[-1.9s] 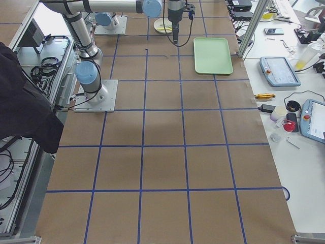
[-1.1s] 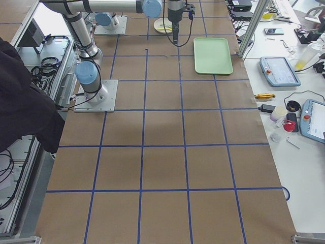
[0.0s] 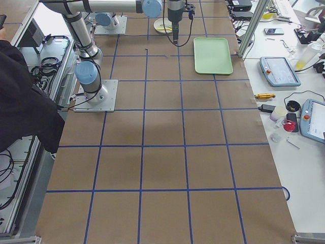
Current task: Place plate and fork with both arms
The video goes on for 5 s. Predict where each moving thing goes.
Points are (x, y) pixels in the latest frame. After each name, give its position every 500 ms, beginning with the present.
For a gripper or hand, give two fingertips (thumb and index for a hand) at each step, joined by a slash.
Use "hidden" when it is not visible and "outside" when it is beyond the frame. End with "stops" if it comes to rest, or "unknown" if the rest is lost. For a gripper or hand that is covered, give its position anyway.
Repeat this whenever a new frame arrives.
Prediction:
white round plate: (165, 25) (165, 25) (165, 25) (165, 25) (165, 25) (165, 25) (165, 25) (166, 25) (169, 24) (172, 22) (182, 24)
yellow plastic fork: (165, 28) (165, 28) (165, 28) (165, 28) (165, 28) (165, 28) (165, 28) (166, 28) (168, 27) (171, 25) (182, 27)
pale green spoon: (166, 25) (166, 25) (166, 25) (166, 25) (166, 25) (166, 25) (166, 25) (167, 25) (170, 24) (173, 22) (184, 24)
human hand: (1, 27)/(4, 26) (6, 20)/(12, 21) (12, 13)/(21, 16) outside outside outside outside outside outside outside outside
robot's left gripper: outside outside outside outside outside/(167, 3) (163, 8)/(162, 14) (162, 15)/(162, 19) (163, 17)/(163, 20) (164, 18)/(164, 18) (168, 15)/(168, 15) (175, 14)/(175, 14)

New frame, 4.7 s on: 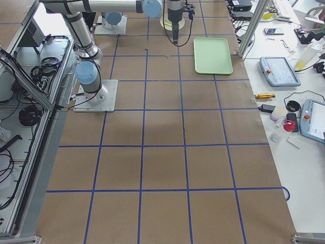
white round plate: (173, 22) (187, 25) (200, 28) (211, 40) (214, 47) (214, 52) stops
yellow plastic fork: (172, 25) (186, 28) (200, 32) (211, 44) (214, 51) (214, 56) stops
pale green spoon: (174, 22) (188, 25) (202, 29) (213, 40) (216, 47) (216, 52) stops
robot's left gripper: (170, 14)/(170, 14) (178, 15)/(179, 15) (192, 22)/(192, 22) (203, 33)/(203, 33) (205, 42)/(205, 42) (205, 45)/(205, 45) (202, 44)/(205, 45) (200, 30)/(204, 33) (188, 10)/(191, 15) outside/(181, 1) outside

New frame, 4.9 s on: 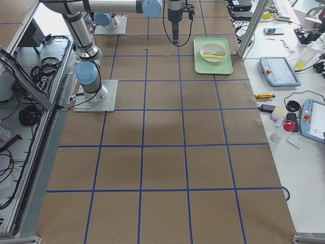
robot's right gripper: (175, 34)/(175, 44) (176, 33)/(176, 43) (176, 34)/(177, 44) (177, 35)/(177, 45) (189, 37)/(190, 46) (206, 45)/(208, 53) (213, 53)/(214, 61) (212, 52)/(213, 58) (211, 54)/(211, 57) stops

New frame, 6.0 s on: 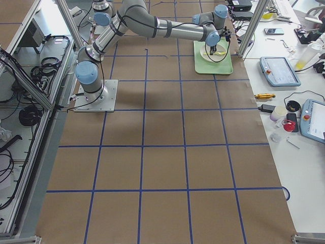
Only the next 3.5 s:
yellow plastic fork: (214, 53) (213, 58) (211, 63) (210, 67) stops
robot's right gripper: (211, 53)/(211, 55) (208, 62)/(208, 64) (206, 65)/(206, 67) (207, 60)/(208, 68) (202, 48)/(204, 57) (185, 31)/(186, 41) (181, 29)/(181, 39) (179, 32)/(179, 42)

